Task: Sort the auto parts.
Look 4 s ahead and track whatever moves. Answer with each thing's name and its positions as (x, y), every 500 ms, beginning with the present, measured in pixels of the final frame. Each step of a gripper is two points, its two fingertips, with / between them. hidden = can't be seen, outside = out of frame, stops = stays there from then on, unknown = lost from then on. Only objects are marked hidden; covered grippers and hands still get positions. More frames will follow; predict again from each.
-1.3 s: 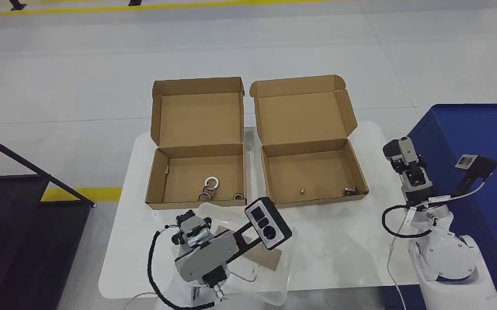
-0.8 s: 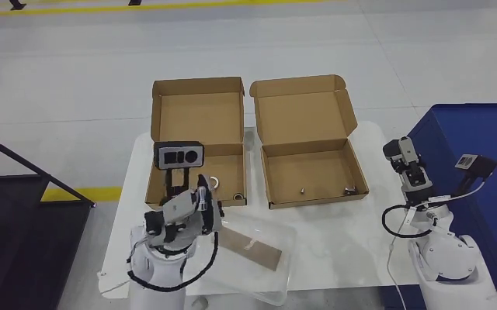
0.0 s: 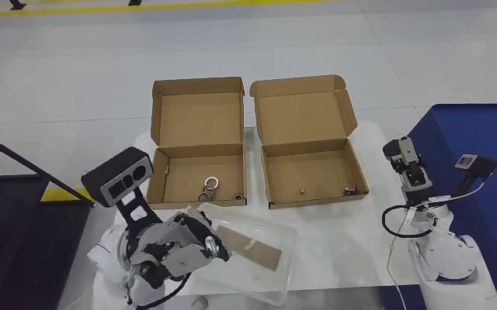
silver metal bolt: (211, 246) (265, 243) (277, 231) (225, 237) (248, 257) (307, 176) (311, 158) hidden hidden
left gripper: (207, 251)/(216, 243) (260, 240)/(269, 247) (276, 226)/(280, 236) (219, 236)/(231, 239) (244, 263)/(252, 251) (308, 179)/(304, 171) (313, 160)/(308, 153) (304, 177)/(300, 171) (311, 182)/(308, 175)
right gripper: (405, 139)/(394, 143) (405, 139)/(394, 143) (405, 139)/(394, 143) (405, 139)/(394, 143) (405, 139)/(394, 143) (405, 139)/(394, 143) (438, 120)/(434, 125) stops

